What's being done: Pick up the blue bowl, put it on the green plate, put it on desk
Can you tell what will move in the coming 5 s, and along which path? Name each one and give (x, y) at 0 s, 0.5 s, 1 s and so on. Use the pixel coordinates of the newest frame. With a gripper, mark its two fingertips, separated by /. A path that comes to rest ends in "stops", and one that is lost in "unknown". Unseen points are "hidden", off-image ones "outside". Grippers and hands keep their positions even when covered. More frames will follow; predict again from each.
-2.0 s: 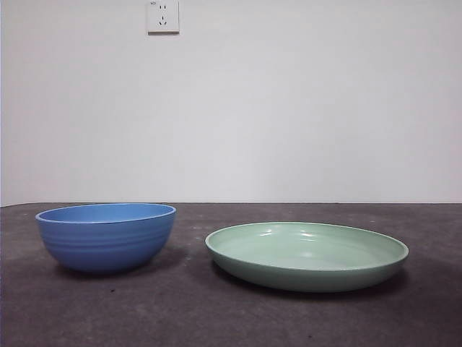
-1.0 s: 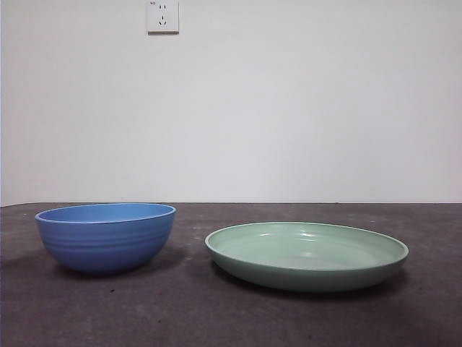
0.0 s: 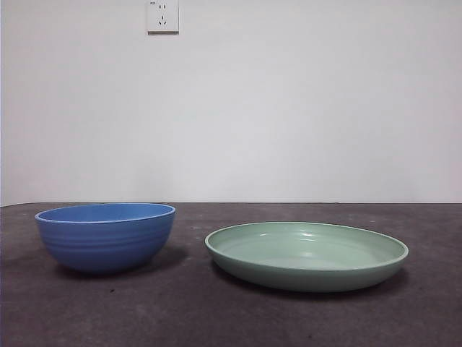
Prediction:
blue bowl: (105, 238) (105, 238) (105, 238) (105, 238) (105, 238) (107, 238) (137, 217) (249, 144) (303, 210) (298, 219) (293, 233)
left gripper: outside (35, 20)/(90, 0) (29, 52)/(88, 0) (21, 127)/(85, 70) (13, 219)/(85, 184) (39, 252)/(86, 232) (77, 218)/(87, 216) (197, 149)/(205, 146) (245, 209)/(252, 206) (241, 219)/(251, 215) (230, 226)/(268, 214)

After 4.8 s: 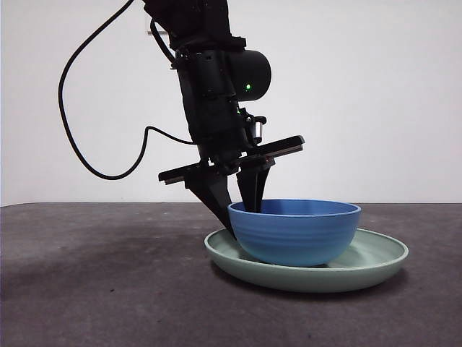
blue bowl: (295, 233) (291, 233) (291, 233) (291, 233) (291, 233) (291, 233) (291, 233) (290, 232) (269, 222) (241, 214) (208, 218)
green plate: (307, 257) (302, 257) (302, 257) (302, 257) (302, 257) (302, 257) (302, 257) (301, 257) (281, 246) (253, 238) (216, 244)
left gripper: (237, 240)/(256, 230) (217, 198)/(286, 185) (128, 0)/(196, 17) outside outside outside outside outside outside outside outside
right gripper: outside outside outside outside (404, 140)/(461, 158) (380, 208)/(445, 225) (379, 239)/(423, 250) (361, 249)/(397, 260) (349, 235)/(369, 240) (328, 225)/(336, 224) (292, 227)/(310, 232)

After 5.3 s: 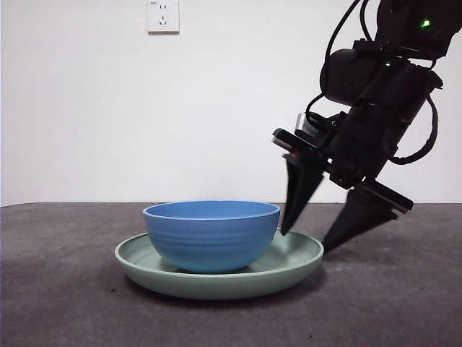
right gripper: (283, 235)/(322, 253) (324, 119)/(398, 145) (343, 0)/(415, 6) outside outside outside outside outside outside outside outside

